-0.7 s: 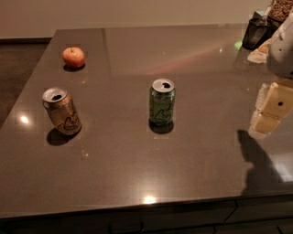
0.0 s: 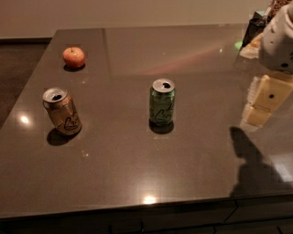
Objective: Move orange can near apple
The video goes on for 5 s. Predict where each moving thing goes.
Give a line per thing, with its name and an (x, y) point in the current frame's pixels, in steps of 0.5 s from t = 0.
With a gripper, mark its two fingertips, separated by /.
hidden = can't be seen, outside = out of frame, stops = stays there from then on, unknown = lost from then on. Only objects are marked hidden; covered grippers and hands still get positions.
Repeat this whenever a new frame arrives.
robot gripper: (248, 128)/(242, 53) (216, 114)/(212, 45) (184, 101)/(183, 37) (157, 101)/(159, 41) (130, 102)/(135, 44) (107, 112)/(114, 52) (84, 121)/(94, 60) (72, 129)/(83, 70) (60, 138)/(71, 80) (57, 130)/(65, 98) (60, 119)/(66, 100)

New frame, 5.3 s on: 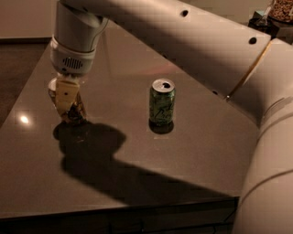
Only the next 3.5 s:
orange soda can: (67, 101) (80, 85) (89, 71) (91, 62) (92, 57) (90, 55) (88, 55) (86, 54)
robot gripper: (63, 112)/(70, 94) (74, 95)/(82, 79) (83, 80)/(92, 66) (85, 72)/(95, 58) (85, 65)/(97, 53) (83, 64)/(96, 53) (81, 63)/(94, 53) (79, 63)/(92, 53)

